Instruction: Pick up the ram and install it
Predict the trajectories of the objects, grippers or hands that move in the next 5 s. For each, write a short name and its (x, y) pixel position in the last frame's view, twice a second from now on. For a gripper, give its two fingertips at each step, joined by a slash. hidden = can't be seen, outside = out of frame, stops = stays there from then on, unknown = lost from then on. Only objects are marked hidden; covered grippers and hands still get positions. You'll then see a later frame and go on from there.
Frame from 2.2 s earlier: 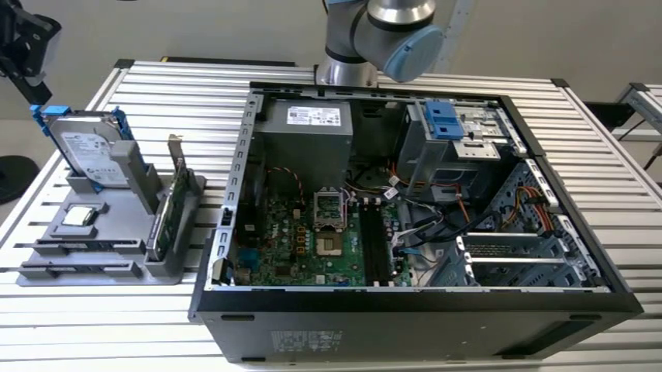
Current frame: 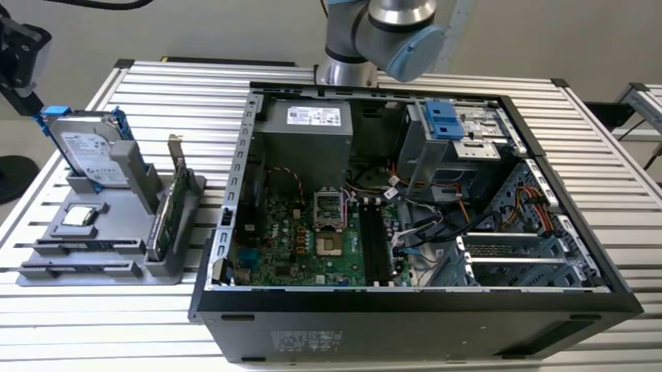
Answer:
gripper: (34, 114)/(34, 114) (31, 117)/(31, 117) (29, 120)/(29, 120) (27, 123)/(27, 123) (24, 126)/(24, 126) (22, 129)/(22, 129) (19, 133)/(19, 133) (16, 137)/(16, 137) (13, 140)/(13, 140) (10, 144)/(10, 144) (8, 147)/(8, 147)

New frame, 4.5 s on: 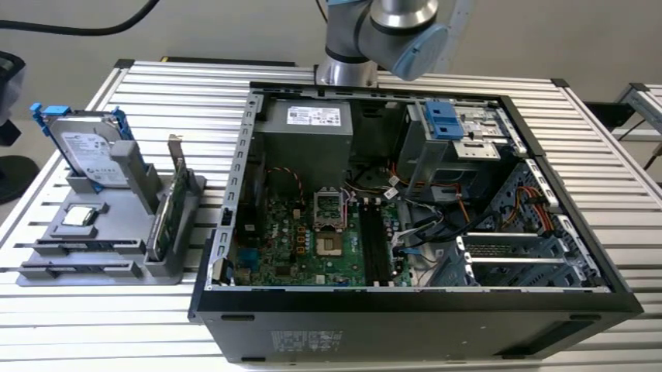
gripper: (10, 144)/(10, 144) (8, 147)/(8, 147) (5, 151)/(5, 151) (2, 155)/(2, 155) outside stops

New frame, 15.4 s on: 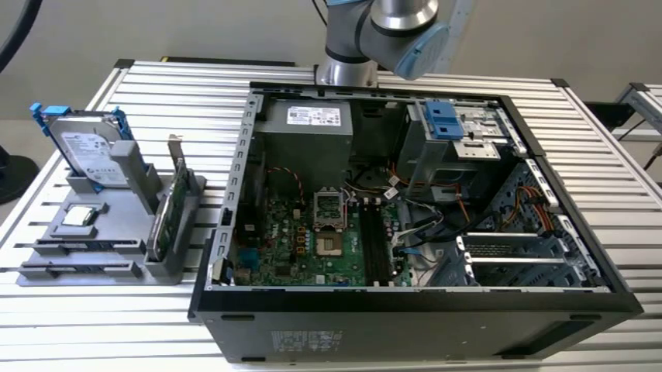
gripper: outside outside outside outside outside outside outside outside outside/(11, 131) stops

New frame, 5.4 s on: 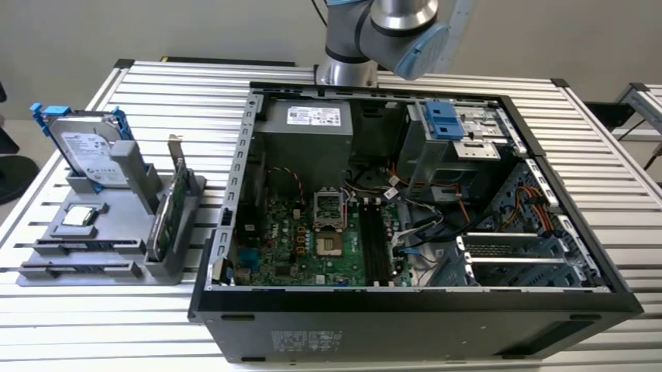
gripper: outside/(12, 133) outside/(13, 134) outside/(15, 136) outside/(16, 137) outside/(17, 138) outside/(19, 140) outside/(20, 141) outside/(21, 143) stops

